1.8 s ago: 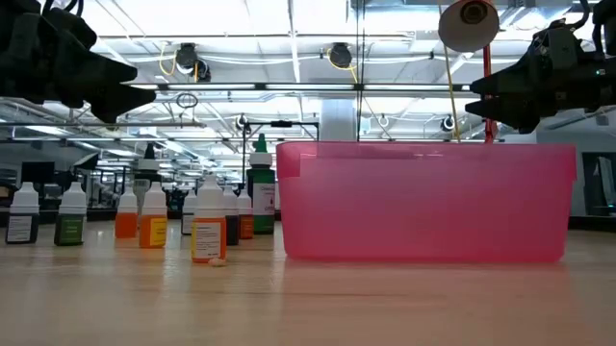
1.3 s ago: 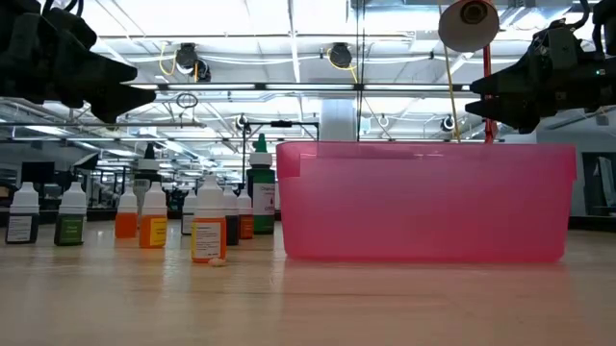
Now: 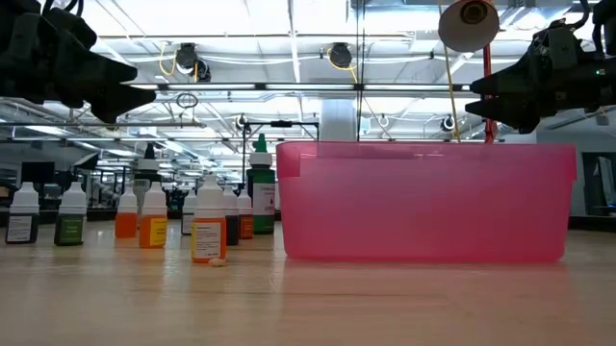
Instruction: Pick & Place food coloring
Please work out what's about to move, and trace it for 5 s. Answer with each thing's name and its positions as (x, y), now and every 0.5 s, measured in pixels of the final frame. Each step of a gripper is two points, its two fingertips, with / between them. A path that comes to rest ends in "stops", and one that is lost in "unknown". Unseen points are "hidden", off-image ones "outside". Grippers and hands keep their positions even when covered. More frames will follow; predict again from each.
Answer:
robot's left gripper: (161, 96)/(143, 75) (161, 96)/(143, 75) (161, 96)/(143, 75) (161, 96)/(143, 75) (161, 96)/(143, 75) (161, 96)/(143, 75) (161, 96)/(143, 75) (161, 96)/(143, 75) (161, 96)/(143, 75) (163, 83)/(148, 62) (159, 87)/(162, 63)

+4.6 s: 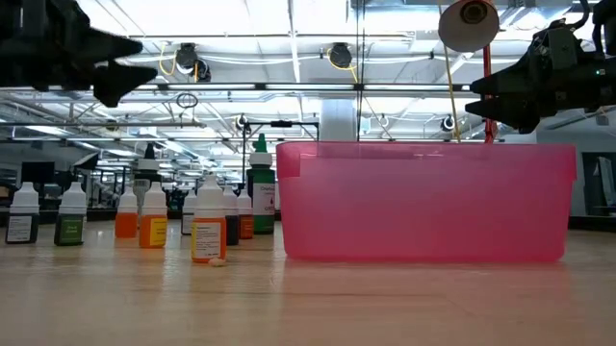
black-capped food coloring bottle: (148, 186) (148, 186) (148, 186) (148, 186) (148, 186) (148, 186) (159, 168) (178, 138) (296, 11) (337, 117) hidden
robot's left gripper: (162, 69)/(148, 44) (157, 96)/(163, 73) (140, 122)/(161, 109) (144, 160)/(159, 160) (130, 180)/(149, 183) (136, 190)/(155, 194) (139, 190)/(151, 193) (184, 144)/(193, 141) (302, 9)/outside (337, 115)/(335, 111) (326, 181)/(326, 182)

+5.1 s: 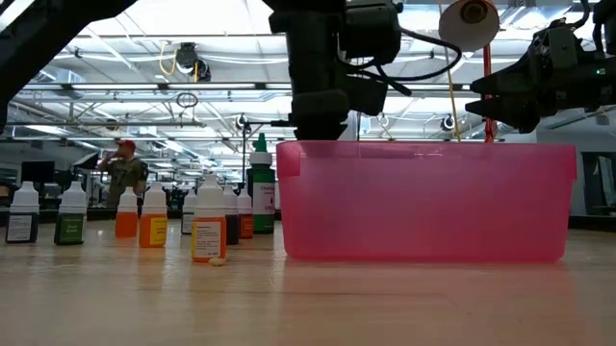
black-capped food coloring bottle: hidden hidden (324, 181) (324, 181) (324, 181) (323, 181) (321, 181) (321, 181) hidden (312, 181) hidden
green food coloring bottle: (261, 186) (261, 186) (261, 186) (261, 186) (261, 186) (258, 177) (255, 167) (281, 101) (315, 106) hidden hidden
pink plastic bin: (425, 201) (425, 201) (425, 201) (425, 201) (425, 201) (425, 201) (425, 201) (425, 201) (425, 201) (411, 201) (405, 201)
robot's left gripper: (327, 188)/(328, 189) (322, 173)/(328, 175) (270, 149)/(270, 150) (266, 153)/(263, 155) (255, 185)/(249, 193) (252, 190)/(248, 197) (246, 179)/(242, 184) (277, 104)/(278, 103) (314, 107)/(315, 101) (289, 171)/(289, 172) (291, 185)/(291, 187)

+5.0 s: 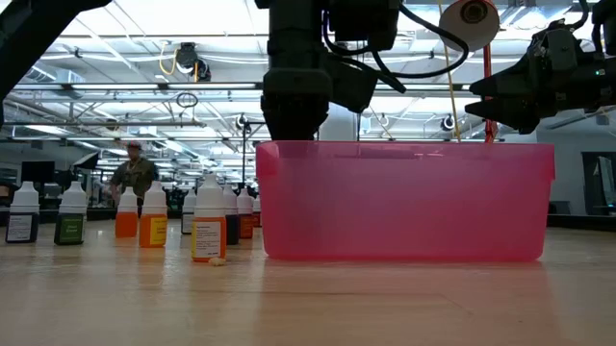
robot's left gripper: (291, 185)/(291, 187) (312, 130)/(315, 123) outside outside outside/(15, 53) outside outside outside outside outside outside

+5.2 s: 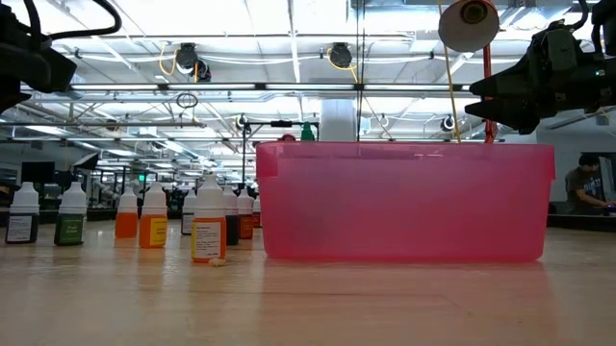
blue food coloring bottle: hidden hidden hidden hidden (250, 43) (327, 69) hidden hidden (336, 184) stops
robot's left gripper: outside outside outside (35, 86)/(46, 80) (283, 26)/(286, 10) (356, 101)/(357, 95) (349, 163)/(349, 164) (335, 183)/(336, 186) (329, 161)/(331, 162) (258, 51)/(263, 36) (99, 49)/(93, 32)

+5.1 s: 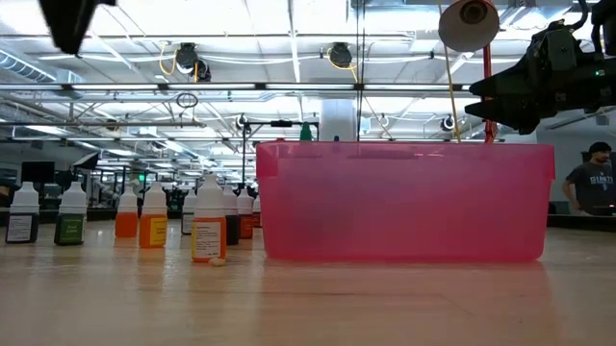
purple food coloring bottle: hidden hidden hidden hidden (286, 18) (362, 56) hidden hidden hidden hidden (372, 185)
robot's left gripper: (65, 57)/(59, 41) outside outside outside (286, 7)/outside (368, 74)/(369, 63) (375, 163)/(377, 162) (351, 179)/(354, 180) (356, 177)/(361, 178) (368, 158)/(380, 155) (295, 121)/(297, 105)

